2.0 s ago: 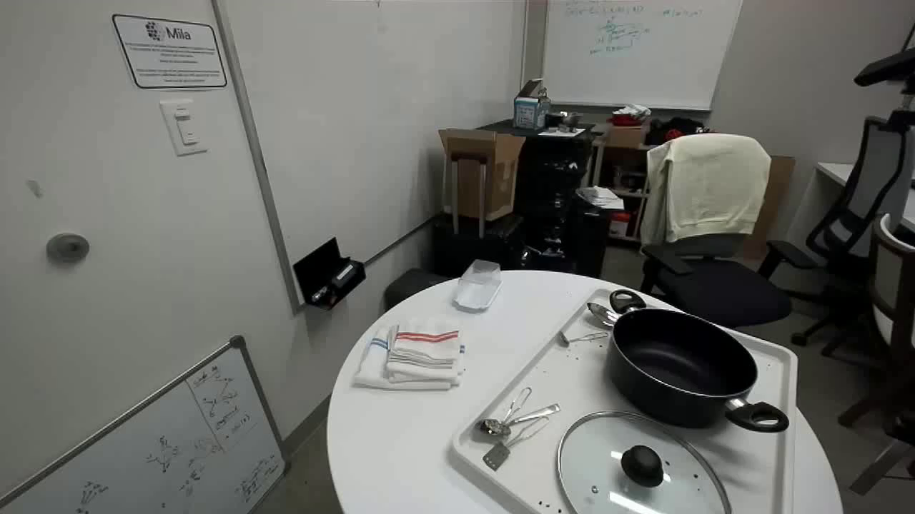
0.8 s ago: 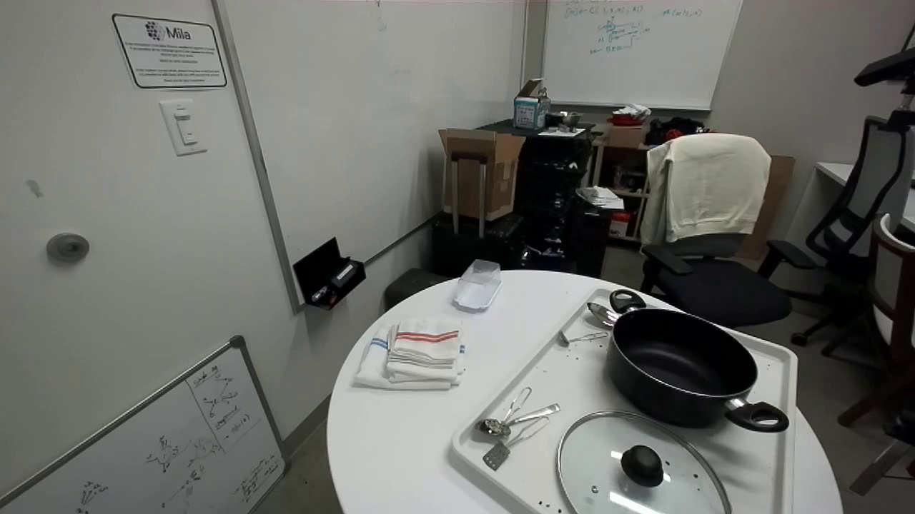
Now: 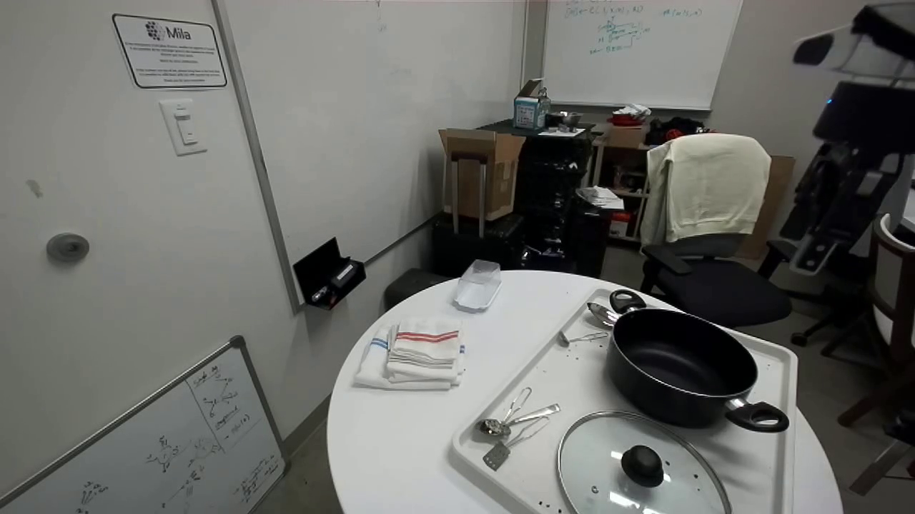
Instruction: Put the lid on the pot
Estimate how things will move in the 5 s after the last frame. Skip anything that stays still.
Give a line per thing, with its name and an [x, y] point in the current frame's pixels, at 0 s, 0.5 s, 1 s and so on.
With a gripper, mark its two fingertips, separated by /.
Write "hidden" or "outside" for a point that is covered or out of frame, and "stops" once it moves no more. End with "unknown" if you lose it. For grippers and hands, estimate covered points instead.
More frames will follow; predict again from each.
glass lid with black knob: [643, 477] [643, 477] [643, 477] [643, 477] [643, 477] [643, 477] [643, 477] [646, 479] [679, 468] [721, 454] [735, 413]
gripper: [788, 235]/[798, 266] [714, 299]/[718, 337] [677, 355]/[681, 398] [658, 398]/[663, 446] [651, 427]/[655, 479] [644, 437]/[647, 490] [638, 441]/[640, 484] [638, 450]/[639, 477] [668, 457]/[672, 487] [703, 427]/[712, 459] [722, 367]/[729, 394]

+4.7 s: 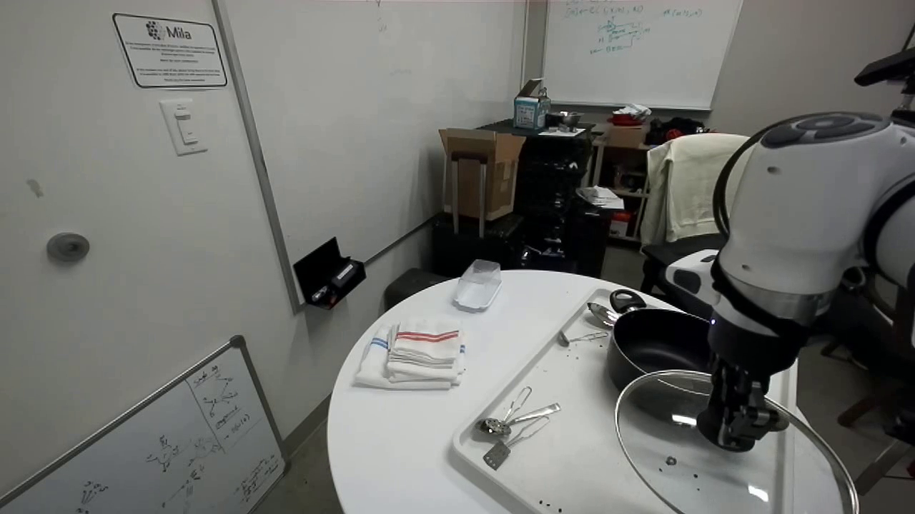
glass lid with black knob: [735, 450] [735, 394] [736, 350] [726, 327] [706, 331] [693, 335] [689, 340] [689, 344] stops
gripper: [713, 409]/[722, 440] [722, 348]/[726, 373] [728, 313]/[724, 330] [726, 295]/[716, 308] [707, 302]/[694, 313] [695, 310]/[681, 321] [692, 317]/[679, 329] stops

